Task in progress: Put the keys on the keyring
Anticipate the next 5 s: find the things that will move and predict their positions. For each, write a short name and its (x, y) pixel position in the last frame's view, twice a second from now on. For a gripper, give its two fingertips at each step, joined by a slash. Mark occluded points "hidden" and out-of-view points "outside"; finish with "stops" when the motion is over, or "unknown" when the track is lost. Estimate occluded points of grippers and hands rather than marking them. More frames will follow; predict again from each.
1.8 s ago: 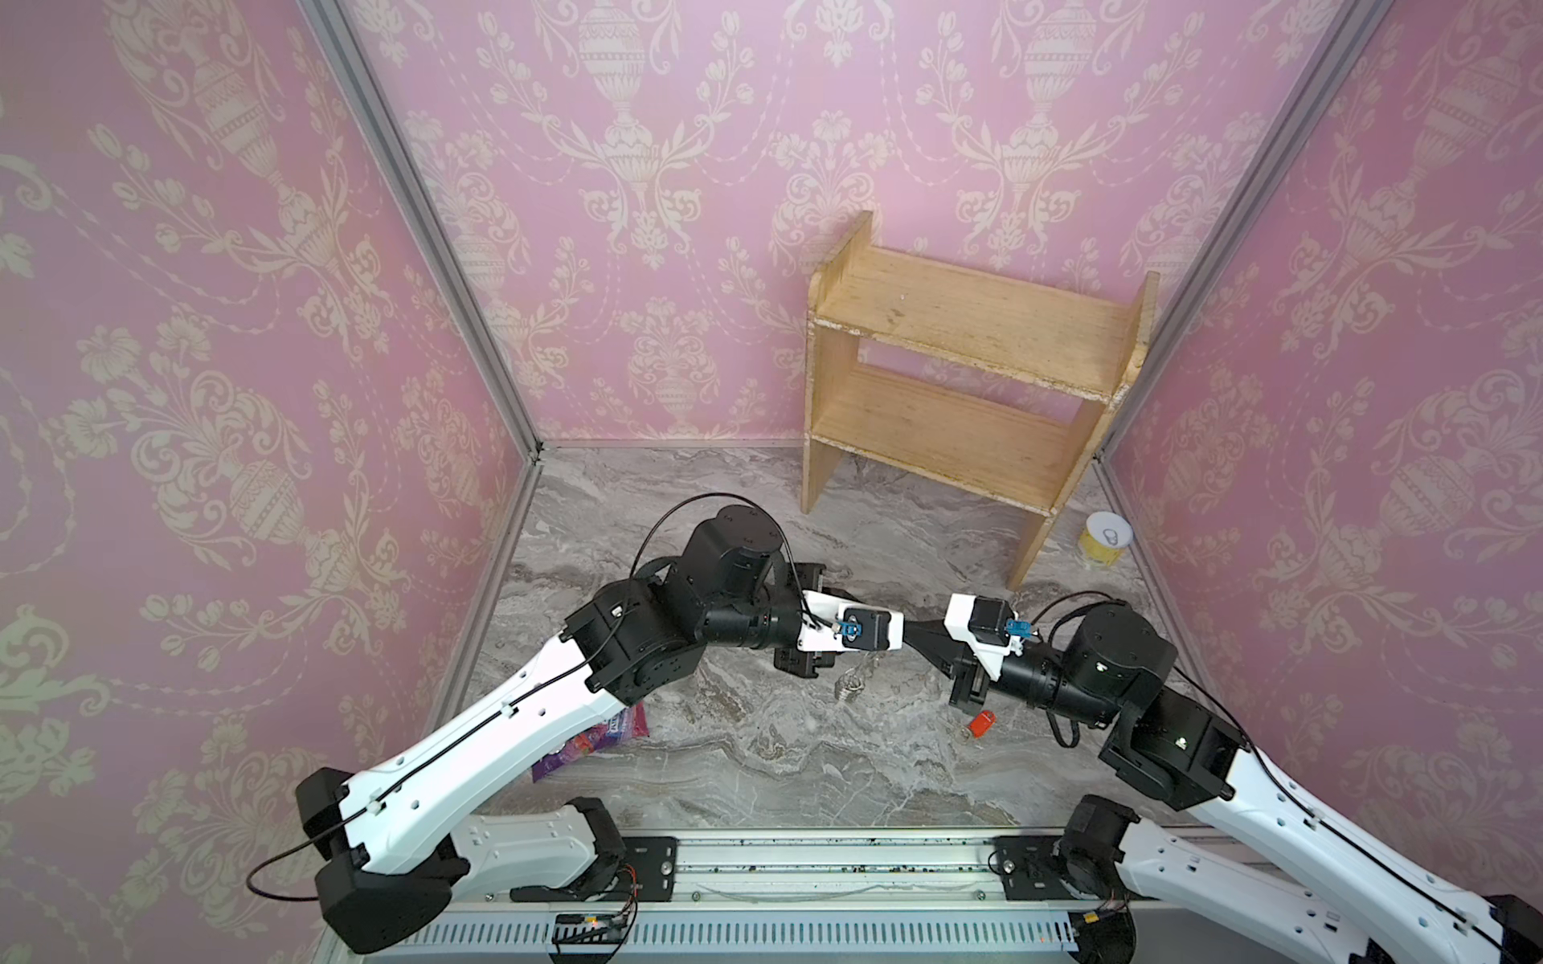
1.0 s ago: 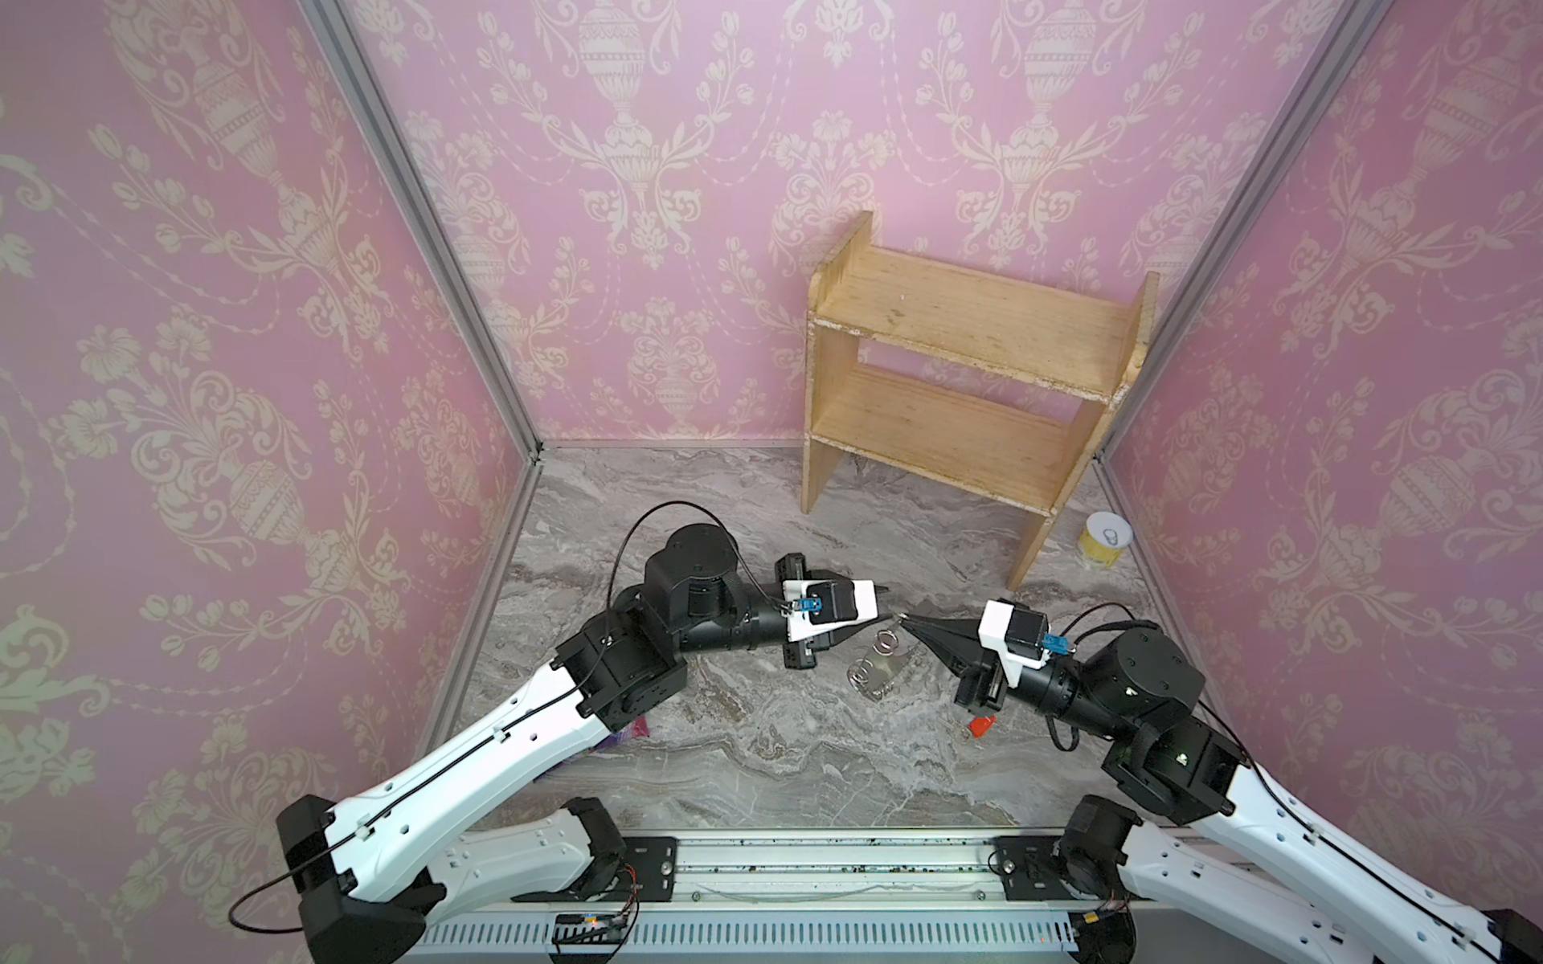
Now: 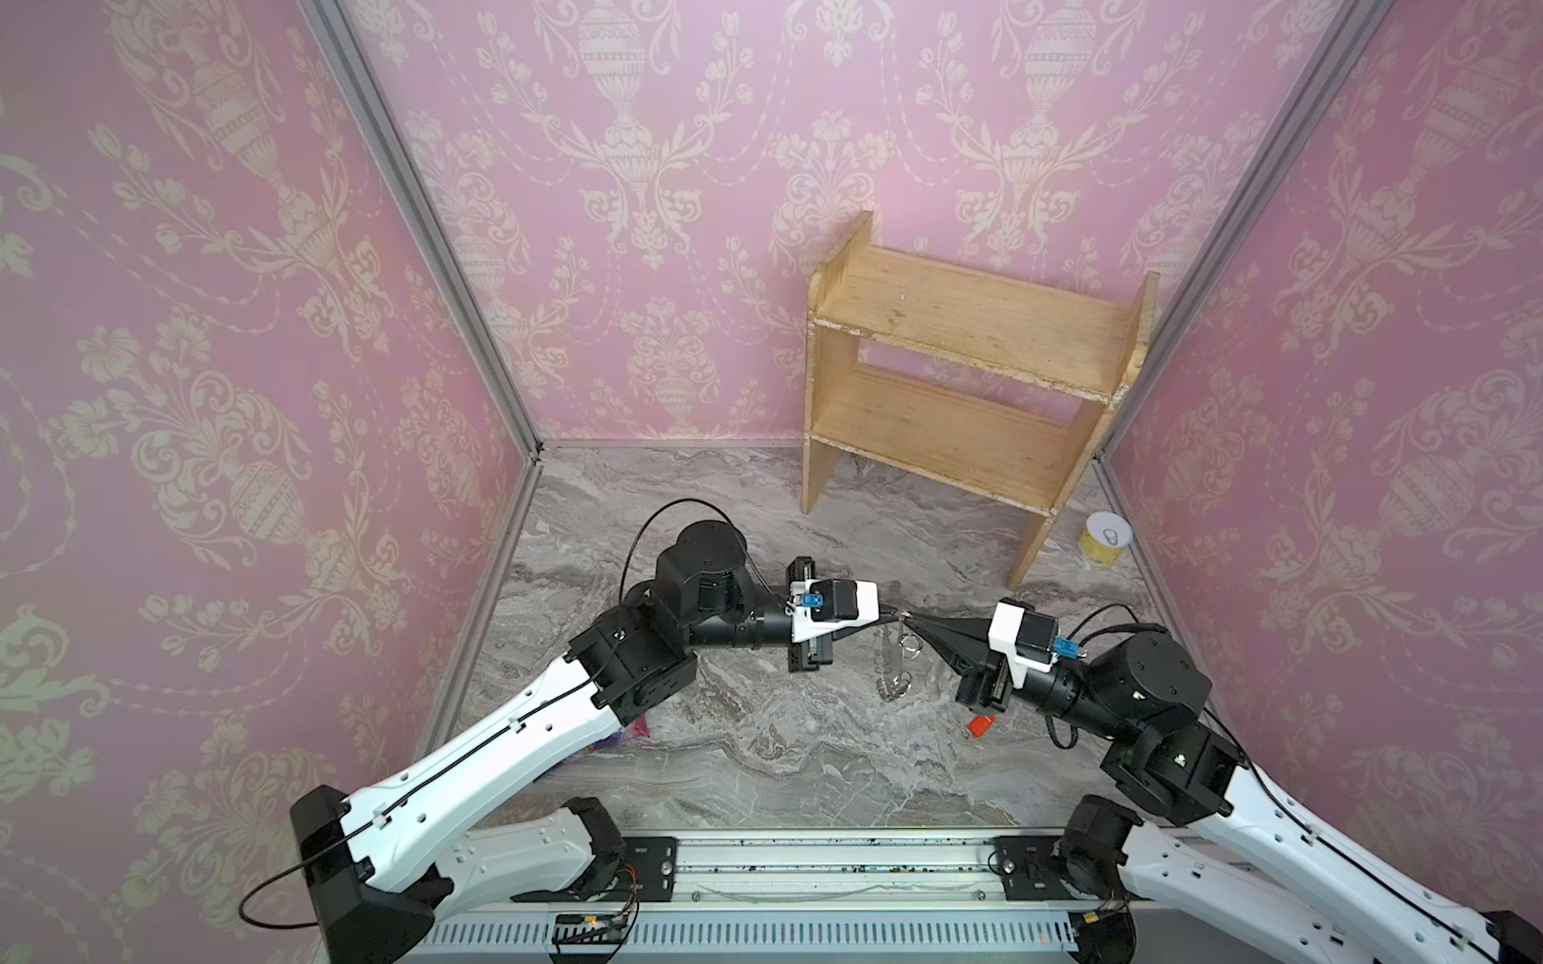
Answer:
metal keyring holder with rings: (894, 656) (894, 660) (888, 664) (875, 673) stops
robot's left gripper: (894, 611)/(895, 617) (895, 614)/(895, 619) (896, 612)/(896, 621) (896, 610)/(896, 621) (897, 610)/(898, 617) (894, 619)/(894, 620) (873, 624)/(873, 625) stops
robot's right gripper: (906, 619)/(906, 618) (903, 621)/(903, 620) (900, 623)/(901, 623) (901, 623)/(901, 623) (904, 619)/(905, 619) (903, 625)/(906, 617) (902, 651)/(919, 608) (891, 646)/(903, 614) (901, 640)/(910, 614) (890, 635)/(901, 605) (885, 662)/(892, 629)

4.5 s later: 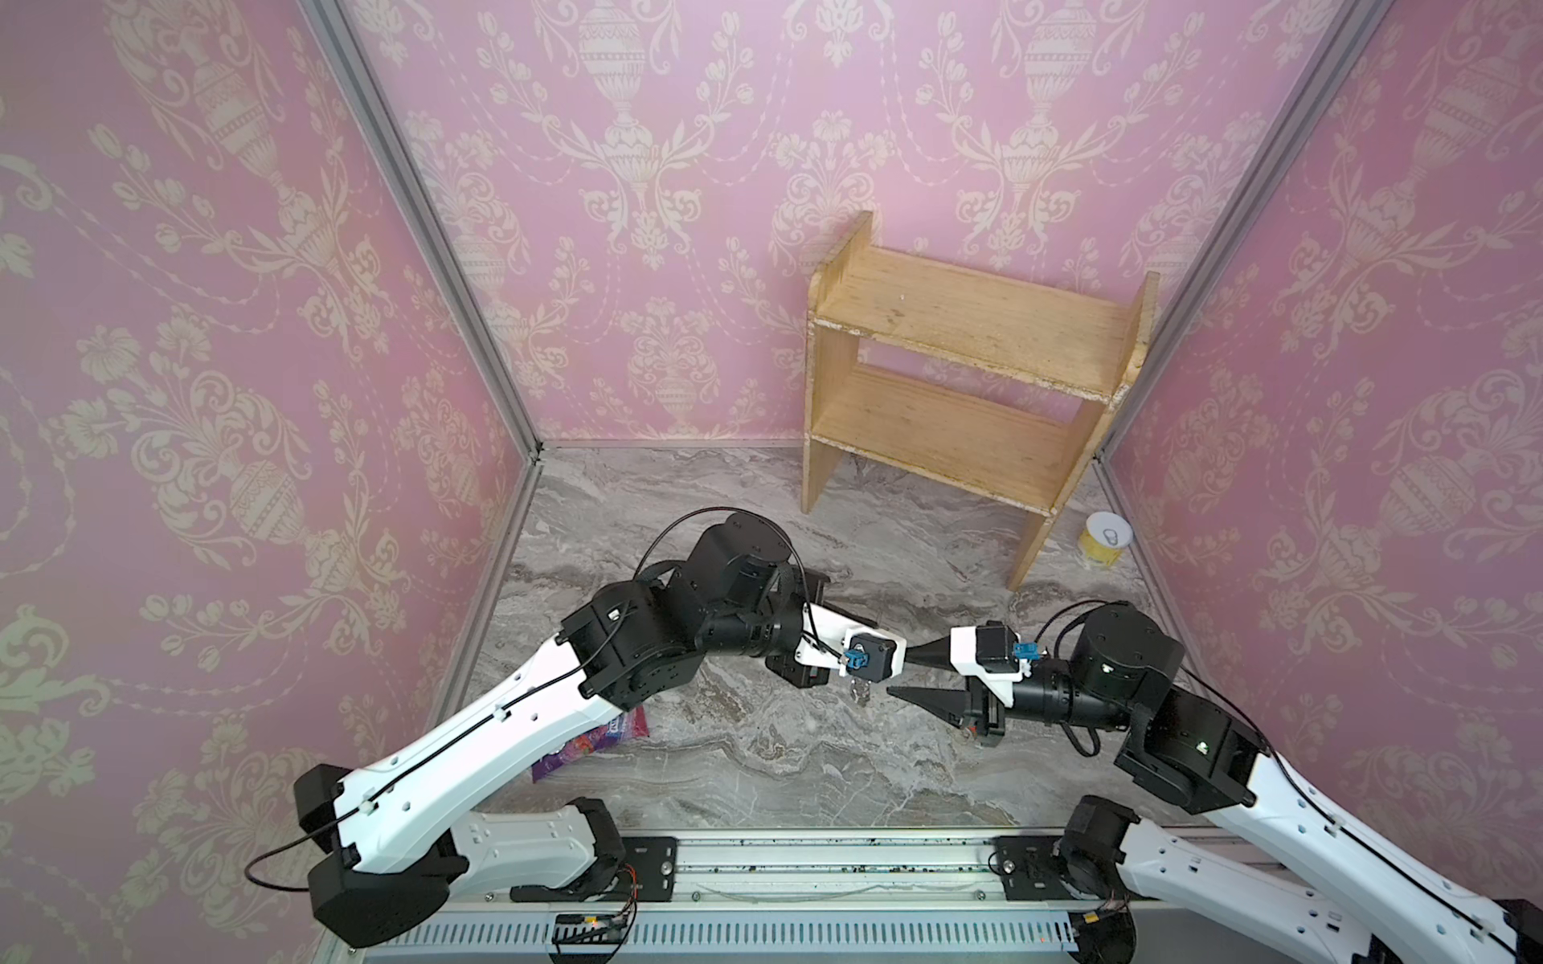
robot's right gripper: (891, 635)/(902, 605) (885, 662)/(892, 629) (889, 684)/(892, 655) (903, 694)/(906, 661) (889, 643)/(895, 623) (889, 645)/(895, 626) (891, 642)/(892, 636) (893, 642)/(894, 641) (900, 644)/(901, 643) stops

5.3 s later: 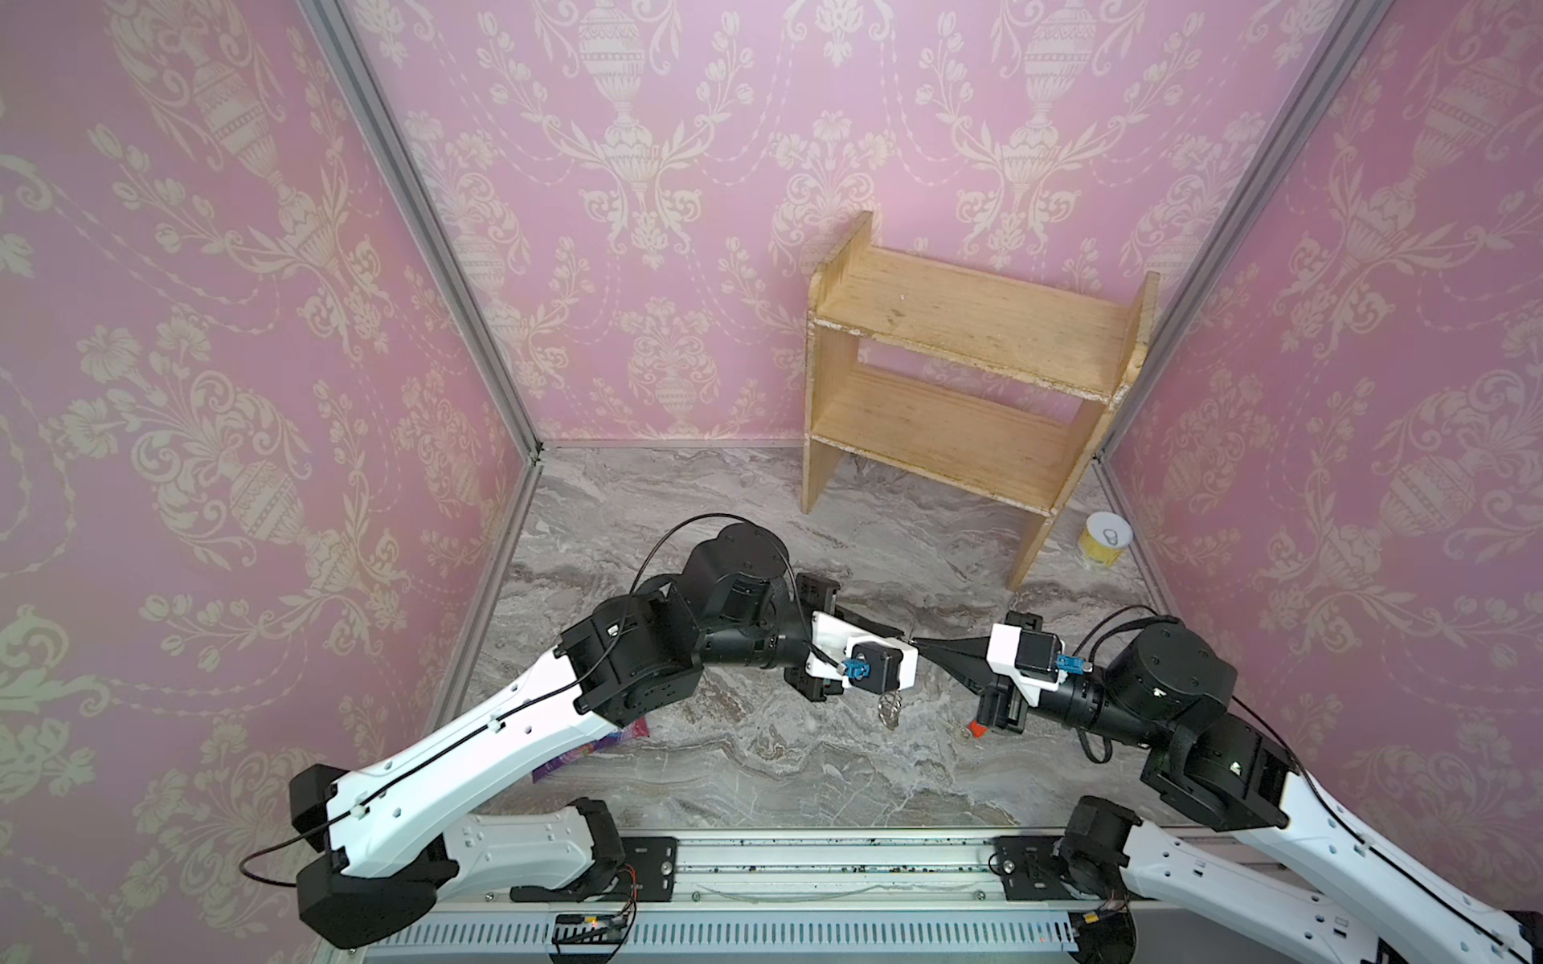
metal keyring holder with rings: (892, 687) (890, 687) (890, 689) (897, 689) (894, 684) (901, 684) (896, 684) (889, 683) (877, 685) (857, 693) (844, 698)
robot's left gripper: (899, 631)/(898, 640) (900, 638)/(900, 640) (901, 634)/(901, 639) (890, 602)/(891, 625) (897, 621)/(897, 645) (904, 618)/(903, 642) (909, 627)/(908, 639) (908, 638)/(908, 639) (893, 645)/(893, 646) (863, 660)/(863, 660) (845, 666)/(845, 667)
robot's right gripper: (909, 645)/(909, 644) (912, 643)/(912, 643) (912, 646)/(912, 646) (915, 650)/(915, 650) (919, 647)/(919, 646) (921, 643)/(921, 643) (914, 641)/(914, 641) (914, 642)/(914, 640) (919, 669)/(942, 608) (923, 635)/(980, 623) (950, 705)/(1009, 736)

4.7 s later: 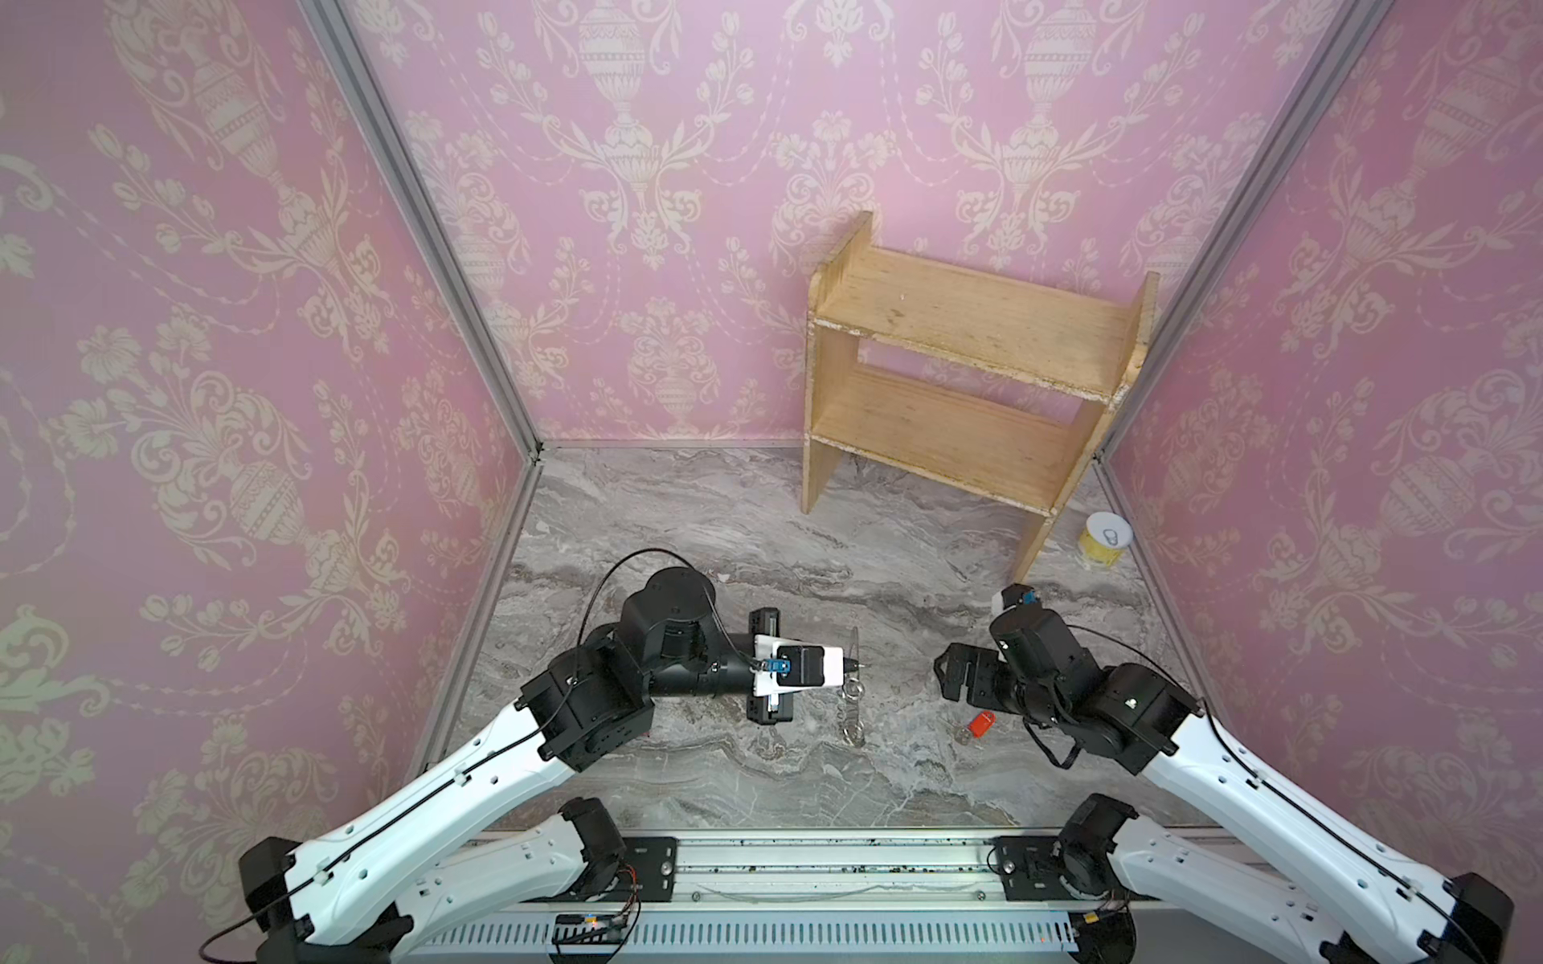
metal keyring holder with rings: (851, 696) (839, 699) (839, 696) (841, 694) (834, 701) (819, 708) (811, 711) (809, 711) (804, 713) (799, 717) (793, 721)
key with red tag: (979, 725) (972, 728) (955, 725) (926, 721) (926, 721) (924, 721) (922, 721) (921, 721) (900, 712) (865, 697) (860, 696)
robot's left gripper: (854, 664)/(854, 665) (845, 665)/(845, 666) (844, 664)/(844, 665) (840, 663)/(840, 664) (832, 667)/(832, 668) (814, 675)/(814, 676) (811, 678)/(812, 680) (811, 679)/(811, 680) (806, 681)/(806, 682) stops
robot's right gripper: (938, 664)/(999, 677) (942, 708)/(999, 743) (913, 693)/(963, 725) (880, 682)/(932, 700) (905, 686)/(950, 659) (937, 720)/(959, 678) (943, 736)/(952, 708) (942, 752)/(950, 720) (929, 737)/(933, 724) (868, 718)/(873, 704) (880, 714)/(885, 692)

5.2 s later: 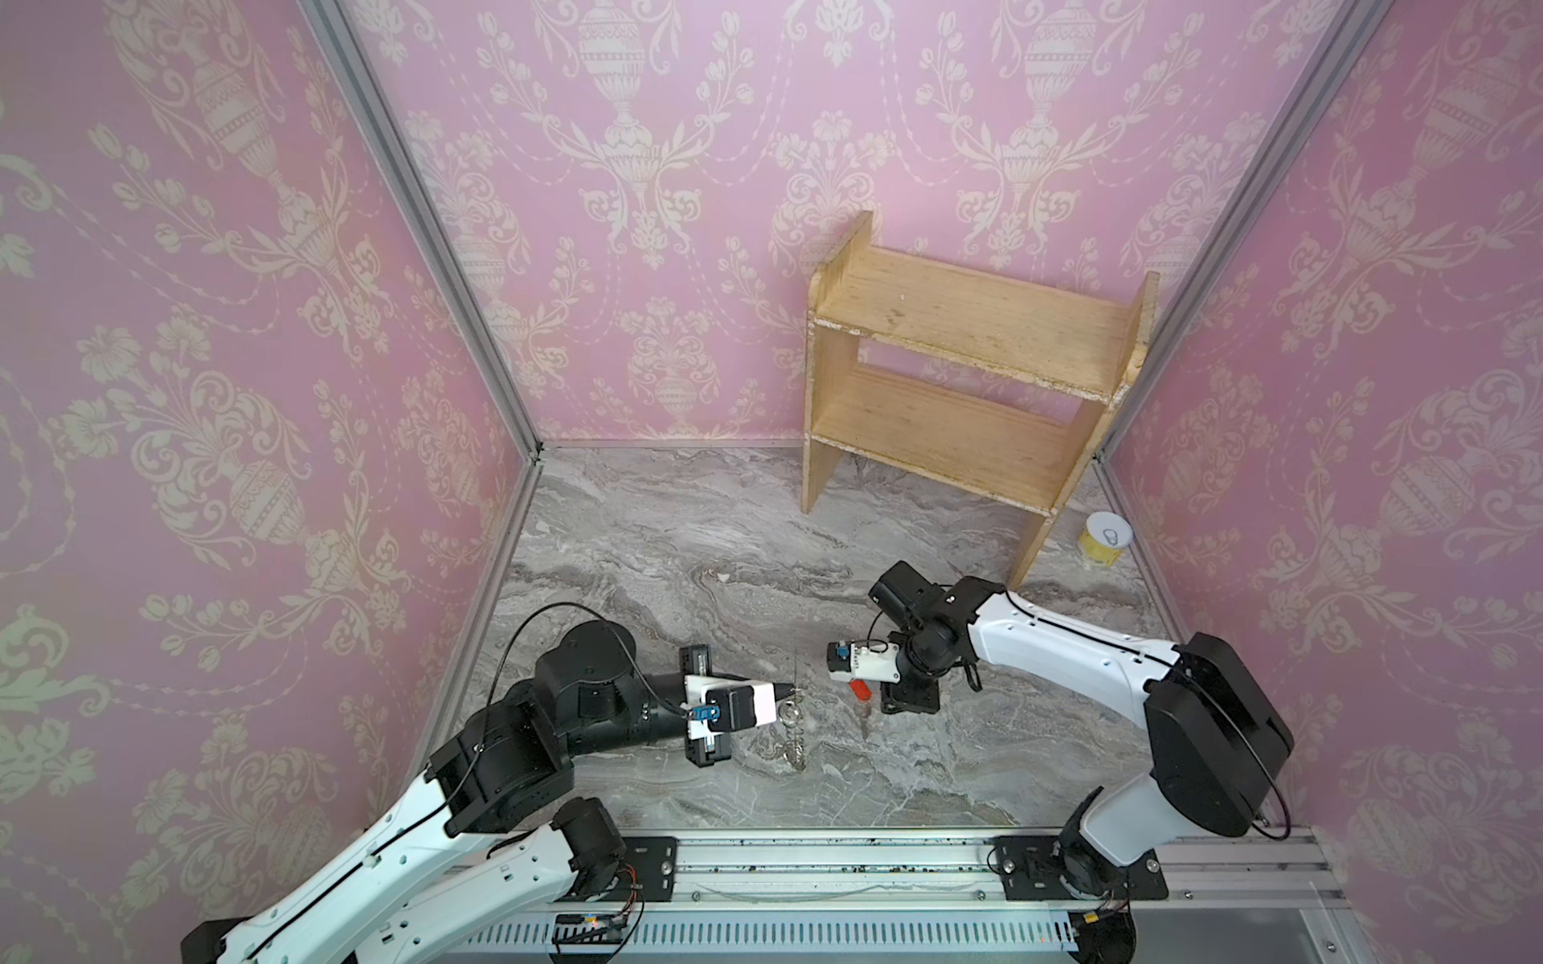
metal keyring holder with rings: (791, 723) (771, 725) stops
robot's left gripper: (792, 689)/(792, 690) (771, 694)/(771, 695) (760, 699)/(760, 700) stops
robot's right gripper: (884, 711)/(884, 692) (856, 700)/(851, 686) (864, 713)/(855, 698) (866, 710)/(859, 697) (861, 700)/(861, 700) (847, 673)/(847, 673) (823, 629)/(823, 628) (814, 681)/(815, 677) (831, 691)/(842, 675) (829, 704)/(848, 695) (819, 691)/(834, 687)

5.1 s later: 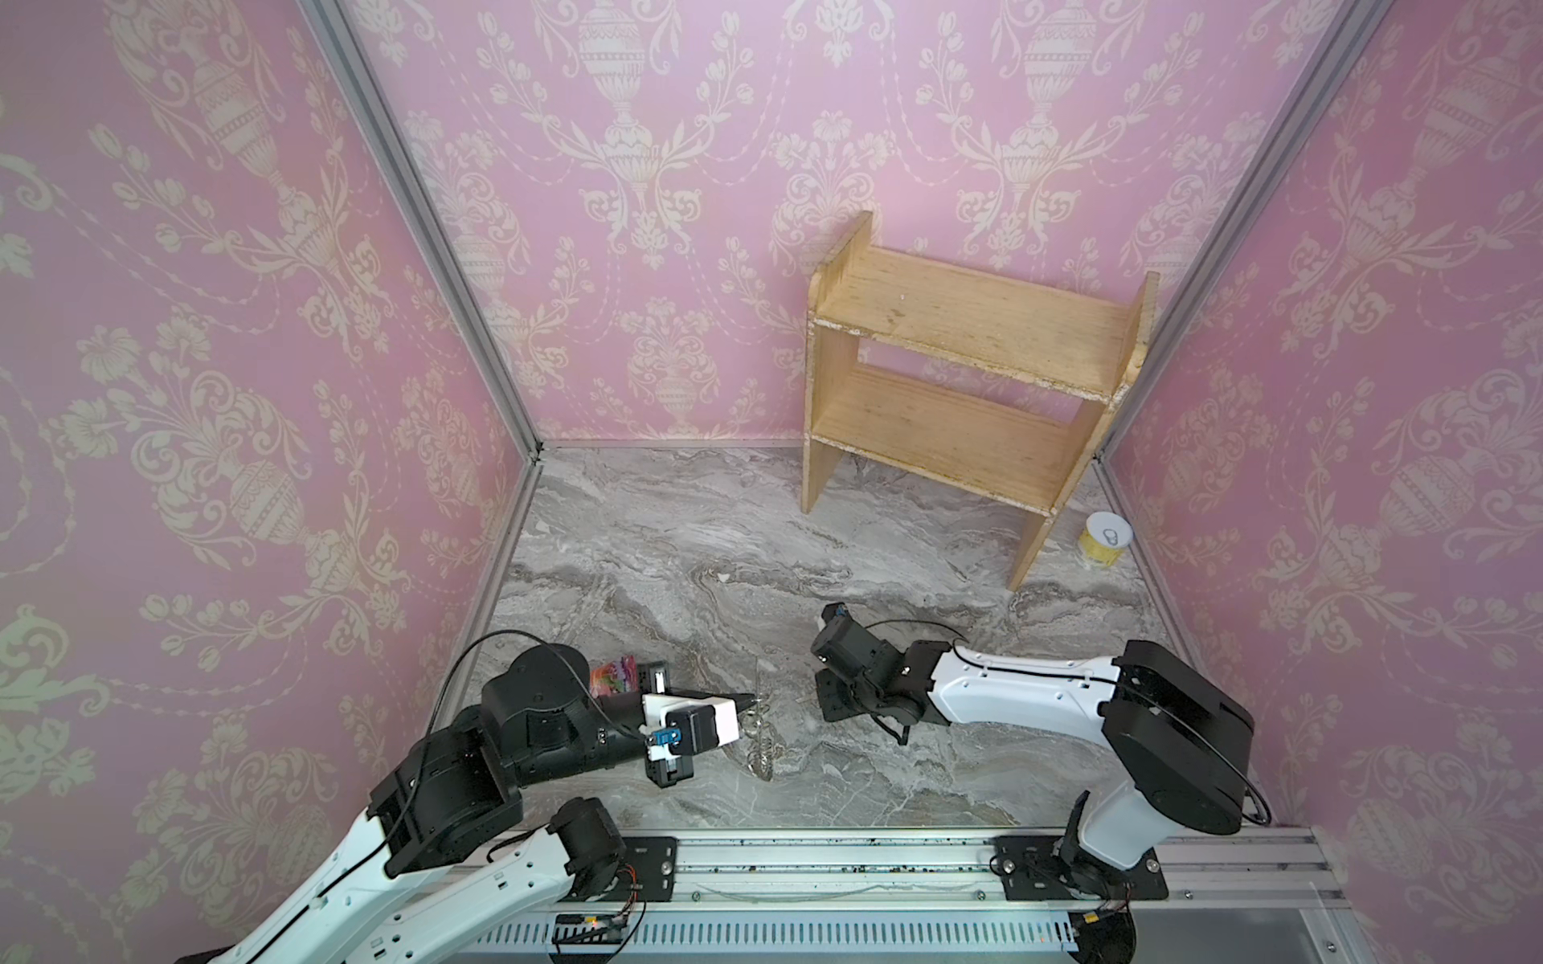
metal keyring holder with rings: (759, 730) (759, 731) (759, 732) (759, 733) (758, 732) (768, 727) (793, 715) (824, 701) (841, 693) stops
key with red tag: hidden hidden hidden hidden hidden (834, 676) (853, 661) (873, 652) (881, 675) (875, 683) (869, 680)
robot's left gripper: (754, 698)/(754, 699) (754, 699)/(754, 700) (753, 700)/(753, 701) (752, 701)/(752, 702) (751, 700)/(751, 700) (755, 695)/(756, 696) (794, 680)/(794, 681) (831, 667)/(831, 669) (847, 662)/(847, 663) stops
robot's right gripper: (820, 692)/(835, 689) (822, 698)/(834, 695) (825, 700)/(834, 697) (827, 698)/(831, 697) (829, 692)/(829, 692) (845, 659)/(845, 659) (853, 641)/(853, 641) (887, 636)/(887, 635) (886, 673)/(886, 673) stops

